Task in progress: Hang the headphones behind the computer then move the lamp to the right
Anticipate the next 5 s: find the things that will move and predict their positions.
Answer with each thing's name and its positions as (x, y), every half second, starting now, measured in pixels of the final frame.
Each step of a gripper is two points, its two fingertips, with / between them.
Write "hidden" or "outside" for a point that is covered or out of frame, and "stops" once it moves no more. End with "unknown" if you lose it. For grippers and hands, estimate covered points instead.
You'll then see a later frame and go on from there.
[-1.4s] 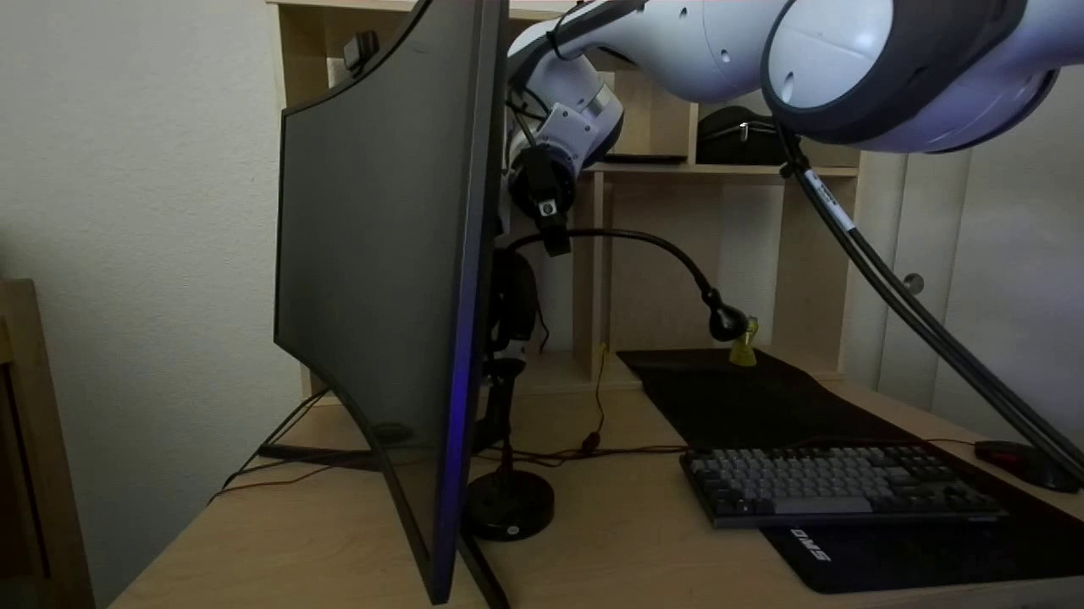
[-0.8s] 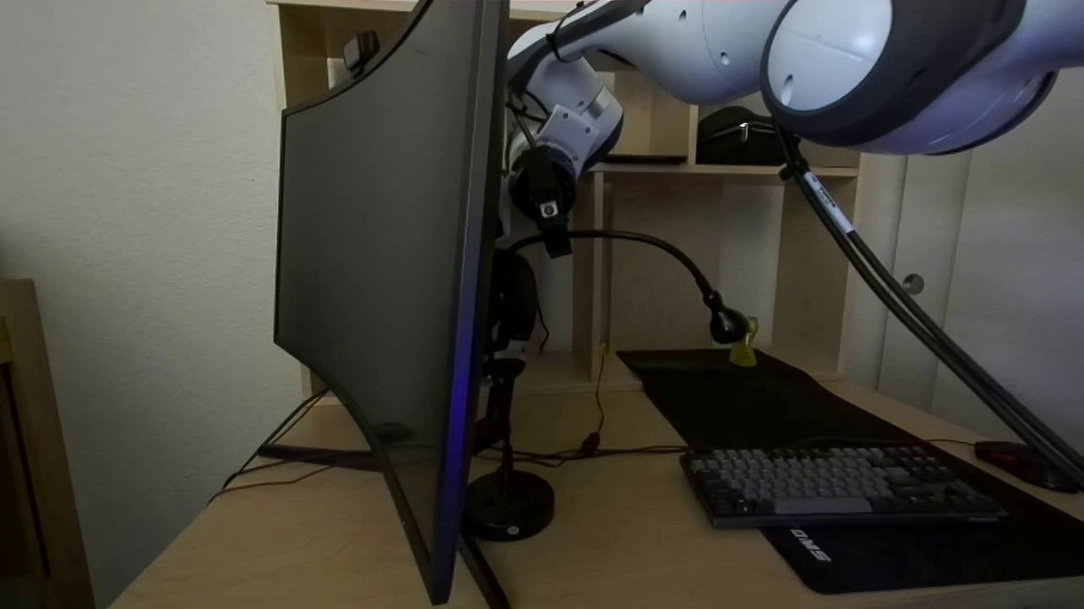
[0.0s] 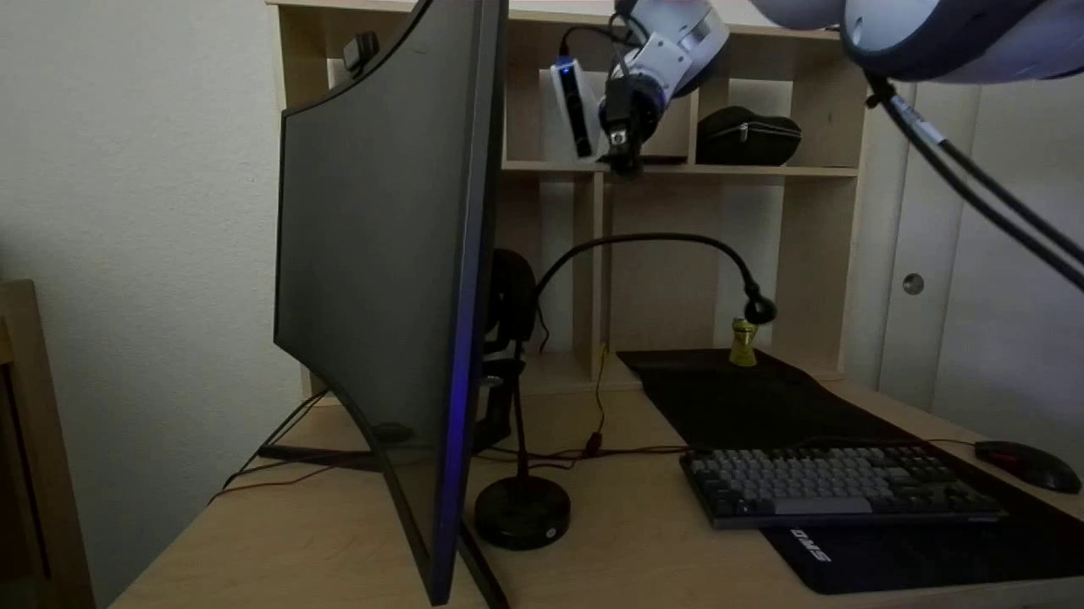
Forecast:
gripper: (615, 165)/(616, 172) (671, 89)/(676, 119) (633, 173)/(636, 220) (618, 193)/(620, 234) (581, 256)/(578, 266) (639, 191)/(615, 211) (759, 123)/(687, 166) (780, 118)/(702, 166) (741, 139)/(673, 167) (754, 137)/(681, 169) (716, 145)/(650, 162)

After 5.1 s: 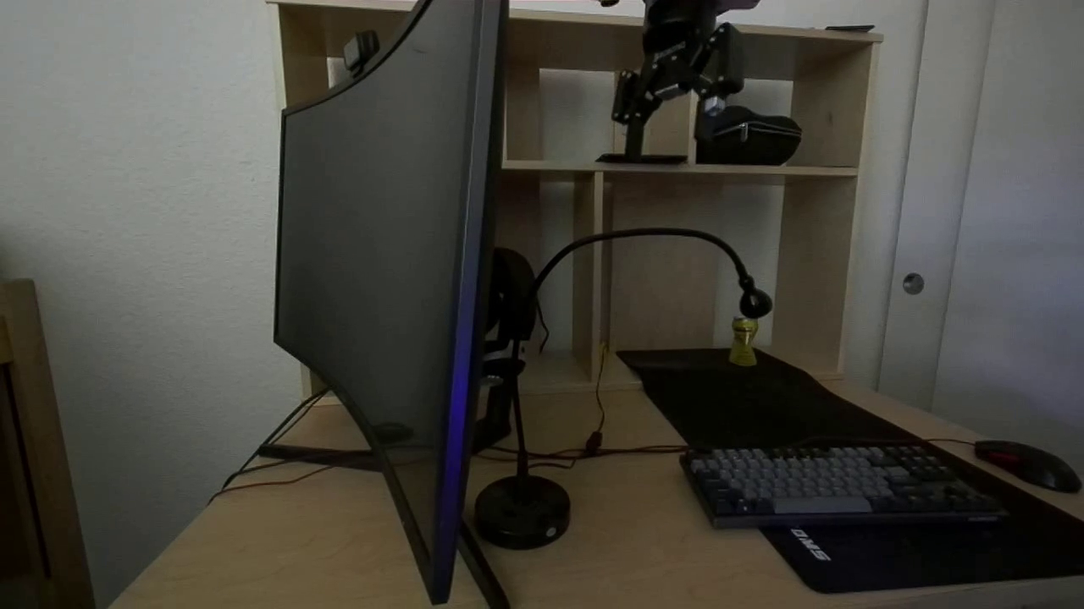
black gooseneck lamp: (588, 398) (588, 398) (588, 398) (588, 398) (588, 398) (588, 399) (572, 421) (592, 434) (598, 430) (589, 421) (594, 421)
gripper: (701, 144)/(636, 158) (675, 138)/(611, 147) (572, 137)/(521, 139) (580, 164)/(548, 181) (592, 230)/(571, 248) (590, 275)/(571, 291) (572, 319)/(560, 322) (604, 330)/(586, 330) (630, 316)/(581, 315) (587, 309)/(534, 294) (553, 270)/(503, 243)

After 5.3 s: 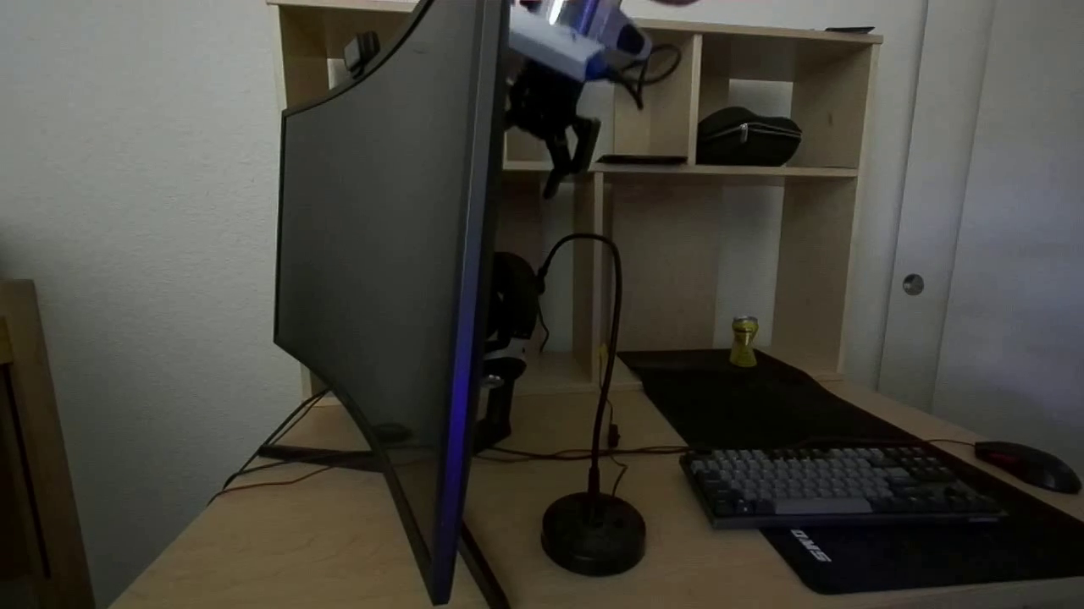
gripper: (545, 199)/(490, 168) (671, 62)/(581, 62) outside (740, 142)/(645, 137) (718, 218)/(634, 215) (692, 227)/(612, 228) (692, 243)/(616, 243) (668, 238)/(594, 233) stops

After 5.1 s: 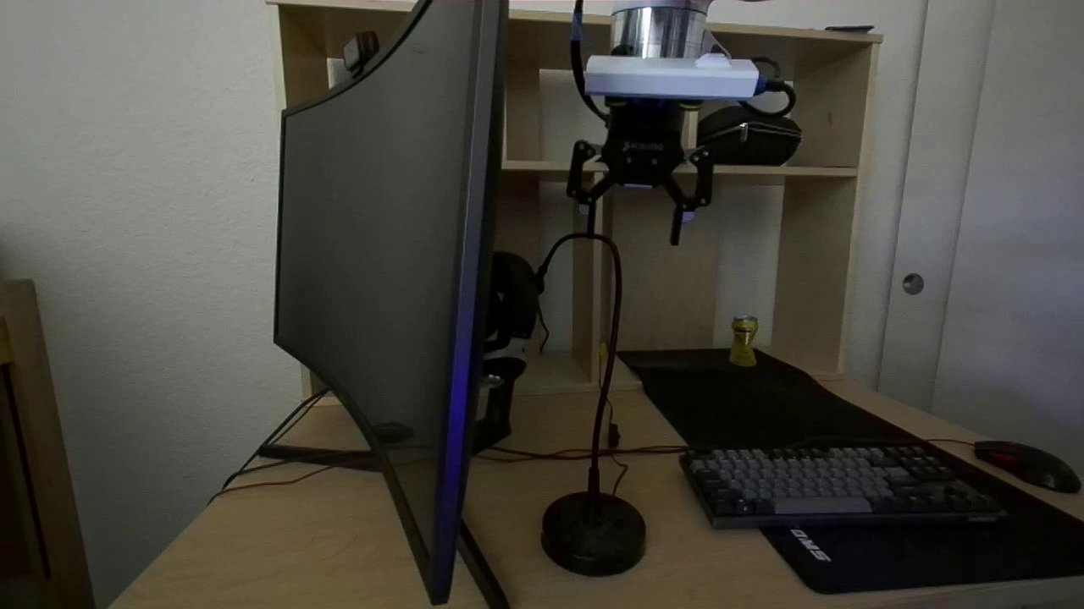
black gooseneck lamp: (593, 426) (593, 426) (593, 426) (593, 426) (593, 426) (606, 416) (634, 394) (671, 321) (713, 264) (755, 257) (793, 256)
gripper: (668, 240)/(593, 235) (661, 289)/(586, 280) (664, 308)/(588, 298) (670, 316)/(597, 308) (645, 318)/(597, 311) (618, 315)/(608, 314) (644, 317)/(640, 317) (689, 218)/(685, 218) (741, 154)/(737, 154) (772, 181)/(769, 181) (821, 179)/(819, 178)

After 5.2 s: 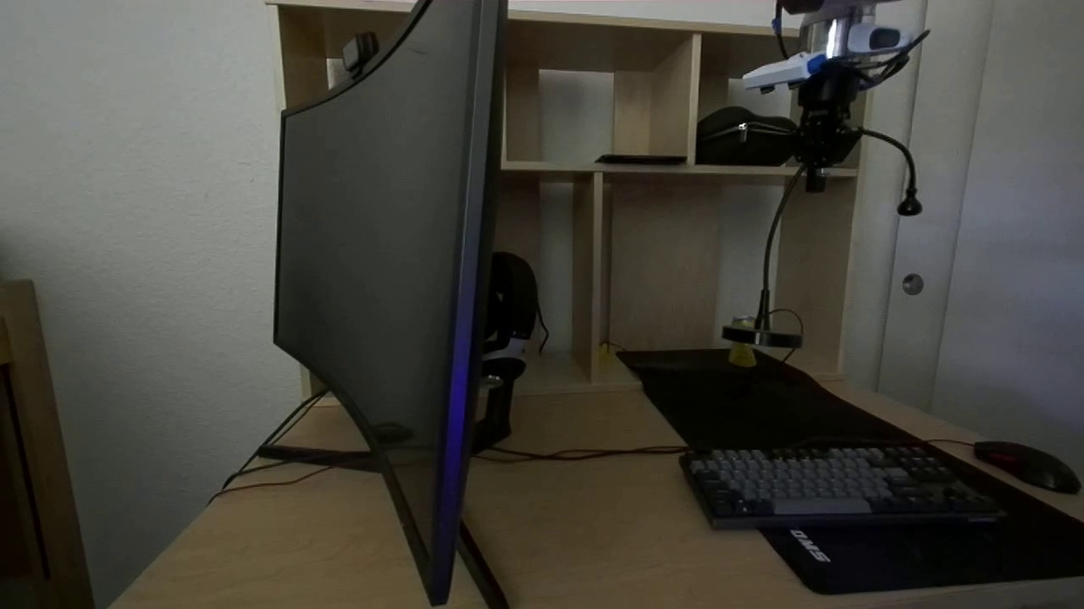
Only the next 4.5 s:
black gooseneck lamp: (808, 255) (831, 292) (849, 310) (885, 310) (921, 311) (950, 321) (947, 343) (967, 350) stops
gripper: (817, 189)/(815, 189) (838, 236)/(837, 235) (847, 255)/(847, 254) (871, 282)/(871, 281) (915, 262)/(916, 261) (940, 266)/(942, 264) (943, 286)/(944, 285) (963, 288)/(965, 287) (980, 292)/(983, 291) (992, 299)/(996, 299)

